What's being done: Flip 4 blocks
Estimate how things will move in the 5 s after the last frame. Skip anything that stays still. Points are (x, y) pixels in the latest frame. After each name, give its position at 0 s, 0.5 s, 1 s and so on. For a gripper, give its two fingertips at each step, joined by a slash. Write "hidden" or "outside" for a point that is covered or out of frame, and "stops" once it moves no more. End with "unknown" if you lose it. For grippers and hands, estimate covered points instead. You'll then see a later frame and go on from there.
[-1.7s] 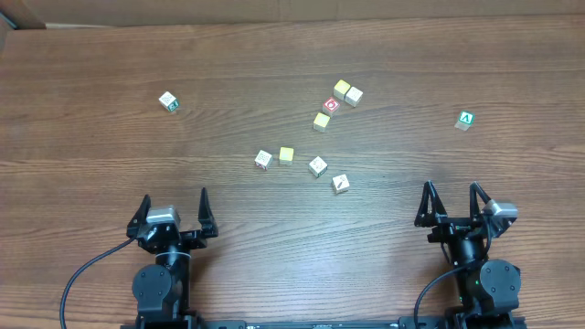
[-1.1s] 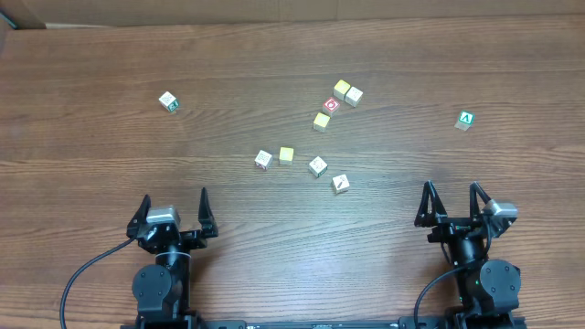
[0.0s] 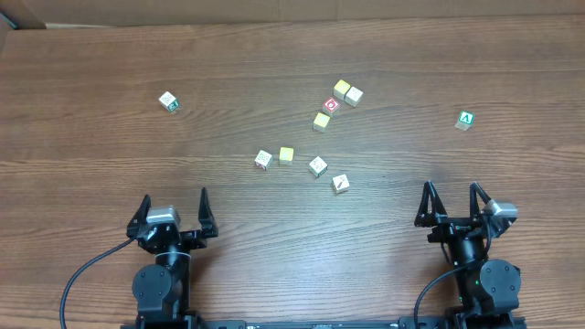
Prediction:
robot's left gripper: (151, 197)/(200, 191) (151, 197)/(200, 191) (151, 197)/(200, 191) (169, 194)/(216, 195) (189, 163)/(235, 166) (237, 154)/(280, 162) (237, 167)/(281, 169) (225, 166)/(270, 166) (209, 163)/(254, 158) stops
robot's right gripper: (428, 183)/(471, 185) (428, 183)/(471, 185) (428, 183)/(471, 185) (425, 183)/(468, 181) (401, 170)/(441, 168) (377, 179)/(415, 193) (372, 175)/(408, 183) (329, 188)/(368, 178) (336, 176)/(364, 171) (332, 185)/(355, 179) (332, 189)/(345, 186)

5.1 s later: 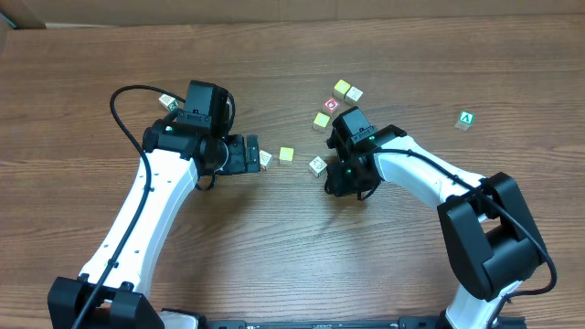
robot's left gripper: (209, 164)/(254, 158) (209, 164)/(254, 158) (209, 165)/(254, 159) (208, 166)/(253, 161) (208, 166)/(253, 161) (208, 166)/(253, 161) (208, 166)/(253, 161) (247, 164)/(280, 166) (306, 163)/(334, 184) (310, 151)/(331, 172) (309, 161)/(322, 174)
robot's right gripper: (333, 189)/(345, 186) (335, 188)/(346, 186) (345, 193)/(356, 192) (361, 253)/(372, 253) (359, 252)/(370, 253) (354, 252)/(372, 254) (336, 216)/(363, 217) (364, 178)/(393, 188) (381, 163)/(412, 172) (375, 171)/(406, 178) (374, 173)/(405, 180)

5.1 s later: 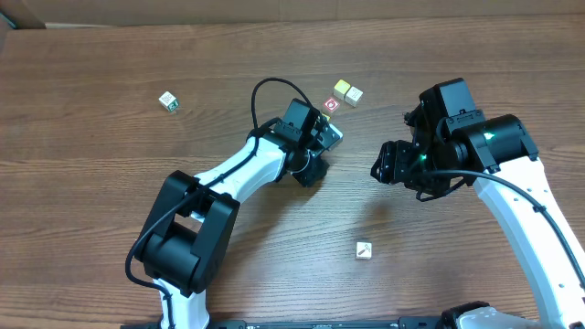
robot's left gripper: (309, 160)/(322, 172) (314, 162)/(318, 165) (296, 166)/(300, 167) (282, 211)/(288, 211) (325, 244)/(330, 244) (332, 244)/(337, 244) (343, 252)/(348, 252) (342, 252)/(346, 252) (339, 252)/(348, 252) (333, 252)/(351, 250) (335, 250)/(353, 249)

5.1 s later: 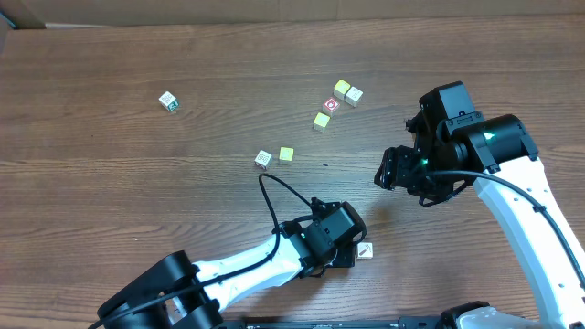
robot's left gripper: (333, 251)/(352, 250) (311, 232)/(354, 237) (257, 172)/(287, 174) (272, 147)/(294, 156) (285, 155)/(298, 159) (288, 157)/(291, 158) (286, 161)/(287, 161) (269, 178)/(270, 178) (299, 247)/(300, 247) (310, 247)/(311, 247) (319, 245)/(320, 245)

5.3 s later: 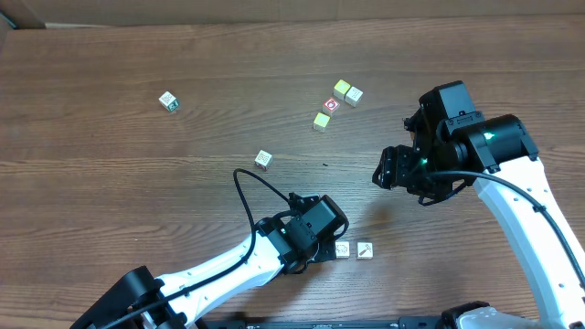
robot's left gripper: (320, 245)/(321, 245) (322, 246)/(323, 246) (325, 252)/(326, 252) (318, 256)/(330, 255) (316, 254)/(332, 252) (302, 238)/(332, 238) (257, 167)/(289, 168) (261, 157)/(282, 149) (256, 168)/(274, 156) (259, 163)/(263, 160) (263, 165)/(266, 164)

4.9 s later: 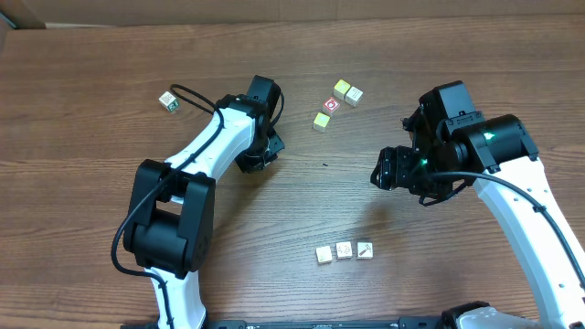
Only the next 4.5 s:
white block with red side: hidden (268, 169) hidden hidden hidden hidden hidden hidden hidden (306, 252)
robot's left gripper: (262, 162)/(265, 161) (270, 173)/(274, 172) (285, 237)/(289, 237) (299, 271)/(303, 271) (300, 262)/(303, 262) (297, 259)/(307, 258) (296, 258)/(311, 256) (299, 256)/(310, 255) (295, 252)/(311, 250) (277, 237)/(277, 237)

